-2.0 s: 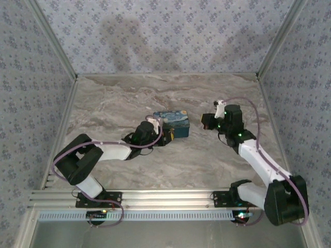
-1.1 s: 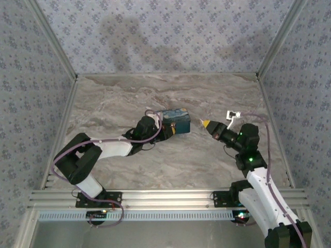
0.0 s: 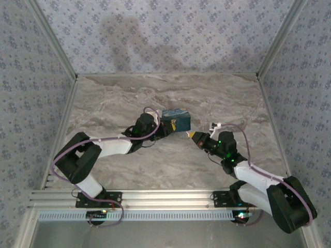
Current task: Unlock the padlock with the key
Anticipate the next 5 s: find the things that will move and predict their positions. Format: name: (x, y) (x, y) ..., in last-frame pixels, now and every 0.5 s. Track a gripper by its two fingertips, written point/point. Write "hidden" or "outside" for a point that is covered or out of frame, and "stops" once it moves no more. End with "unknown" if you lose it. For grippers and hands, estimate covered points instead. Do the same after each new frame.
small silver keys: (188, 135) (182, 133) (178, 132) (176, 132) (176, 131) (174, 131) (174, 131) (174, 130) stops
robot's left gripper: (173, 128)/(174, 128) (173, 126)/(174, 126) (174, 125)/(174, 125) (174, 125)/(174, 125) (174, 124)/(174, 124) (172, 126)/(172, 126) (172, 125)/(173, 124) (173, 124)/(173, 123) (173, 124)/(173, 123) (171, 123)/(172, 122) (171, 122)/(171, 121)
robot's right gripper: (190, 134)/(190, 135) (183, 133)/(183, 133) (179, 132)/(180, 132) (179, 131)/(179, 131) (178, 129)/(178, 129) (177, 131)/(177, 131) (176, 131)/(176, 131) (177, 130)/(177, 130) (178, 129)/(178, 129) (177, 127)/(177, 128) (176, 127)/(176, 127)

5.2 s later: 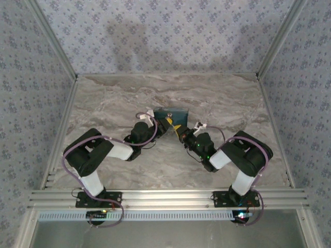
blue Starry Night tin box: (171, 117) (171, 115) (172, 116) (174, 120) (175, 121) stops
small padlock: (170, 119) (170, 117) (171, 119) (174, 123) (175, 128) (175, 134) (174, 136) (174, 137) (174, 137) hidden (174, 137)
small silver keys: (173, 128) (172, 127) (173, 128) (177, 131) (180, 134) (186, 135) (187, 137) (182, 136) (176, 138) stops
robot's left gripper: (171, 121)/(171, 121) (171, 120)/(171, 120) (172, 119)/(172, 119) (175, 127)/(175, 127) (175, 130)/(175, 130) (174, 139)/(175, 138) (170, 146)/(176, 144) (150, 127)/(156, 128) (164, 128)/(167, 129) (174, 130)/(176, 132) (177, 132)/(177, 132)
robot's right gripper: (175, 127)/(176, 127) (175, 125)/(175, 125) (172, 123)/(172, 123) (182, 129)/(182, 129) (181, 130)/(181, 130) (189, 131)/(189, 131) (187, 132)/(188, 132) (183, 134)/(183, 134) (176, 137)/(176, 136) stops

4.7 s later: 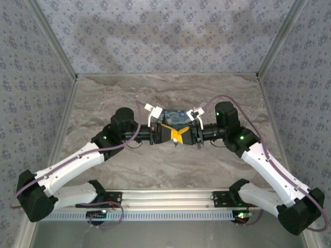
small silver keys: (175, 140) (175, 136) (185, 120) (183, 114) (182, 112) (181, 112) (183, 111) (189, 111) (196, 110) (199, 111) hidden
robot's left gripper: (176, 132)/(177, 133) (177, 130)/(177, 130) (174, 116)/(174, 116) (181, 110)/(181, 110) (181, 107)/(181, 107) (180, 105)/(180, 105) (180, 105)/(180, 105) (180, 107)/(182, 107) (161, 127)/(173, 125) (158, 142)/(172, 144) (161, 130)/(173, 132)
robot's right gripper: (175, 138)/(175, 137) (176, 135)/(176, 134) (187, 118)/(192, 117) (185, 110)/(187, 110) (184, 111)/(185, 111) (183, 112)/(184, 111) (183, 111)/(183, 111) (185, 112)/(185, 112) (199, 111)/(200, 111) (200, 110)/(200, 110) (190, 114)/(190, 114)

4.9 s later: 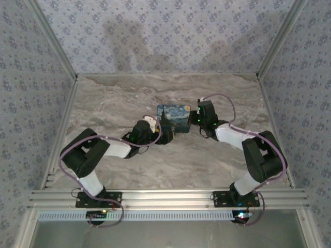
blue Starry Night tin box: (173, 118) (173, 117) (173, 116) (175, 114) (177, 113) (177, 114) (179, 115) (183, 115) (184, 116) stops
small padlock: (173, 132) (172, 130) (172, 129) (173, 127) (175, 127) (174, 127) (177, 127) (182, 128) (184, 129) stops
robot's left gripper: (159, 131)/(172, 133) (164, 135)/(175, 138) (169, 131)/(181, 134) (171, 126)/(184, 131) (176, 126)/(185, 130) (175, 127)/(184, 130) (180, 128)/(186, 130) (183, 129)/(190, 132) (186, 131)/(192, 133) (187, 131)/(194, 133) (189, 132)/(193, 132)
robot's right gripper: (191, 114)/(192, 114) (194, 105)/(194, 105) (188, 88)/(188, 88) (182, 96)/(182, 96) (180, 96)/(180, 96) (179, 97)/(179, 97) (177, 97)/(178, 97) (177, 98)/(177, 98) stops

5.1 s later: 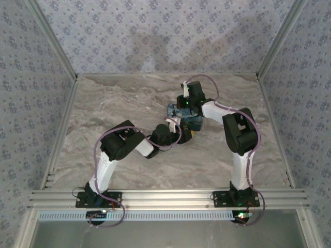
blue Starry Night tin box: (185, 117) (185, 117) (184, 117) (179, 118) (180, 118) (183, 116) (184, 115) (184, 114) stops
small padlock: (185, 130) (185, 130) (183, 130) (176, 130) (180, 130) (184, 126) (185, 123) (185, 121) (185, 119) stops
small silver keys: hidden hidden hidden (202, 113) (200, 121) (200, 133) (198, 132) (194, 129) (190, 128) (187, 127) (187, 126)
robot's left gripper: (188, 132)/(193, 132) (188, 131)/(189, 132) (184, 132)/(185, 132) (176, 132)/(177, 131) (180, 134)/(181, 133) (185, 128)/(186, 127) (185, 125)/(186, 125) (185, 124)/(186, 123) (186, 123)/(186, 122) (186, 122)/(186, 121) (186, 120)/(186, 119)
robot's right gripper: (178, 100)/(178, 100) (178, 101)/(179, 101) (184, 101)/(185, 101) (203, 106)/(204, 106) (203, 120)/(203, 121) (202, 137)/(202, 137) (199, 133)/(199, 133) (194, 134)/(194, 135) (189, 131)/(189, 131) (189, 129)/(189, 129) (189, 127)/(189, 127)

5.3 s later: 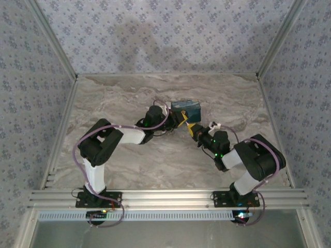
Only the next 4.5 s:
blue Starry Night tin box: (186, 112) (186, 112) (187, 113) (186, 113) (183, 112) (182, 116) stops
small padlock: (185, 116) (185, 116) (185, 116) (185, 116) (183, 116) (182, 123) (182, 127) (183, 125) stops
small silver keys: (187, 124) (187, 124) (188, 123) (187, 123) (185, 123) (190, 131) (190, 136) hidden hidden hidden
robot's left gripper: (186, 119)/(186, 118) (186, 119)/(186, 118) (185, 118)/(186, 117) (188, 120)/(188, 120) (185, 118)/(186, 118) (183, 128)/(183, 127) (182, 130)/(182, 130) (184, 128)/(184, 128) stops
robot's right gripper: (189, 125)/(189, 126) (188, 125)/(188, 125) (188, 125)/(188, 125) (190, 124)/(190, 124) (187, 122)/(187, 122) (191, 132)/(191, 135) (194, 130)/(197, 131) (185, 139)/(192, 137) (182, 134)/(189, 131) (181, 132)/(186, 130)

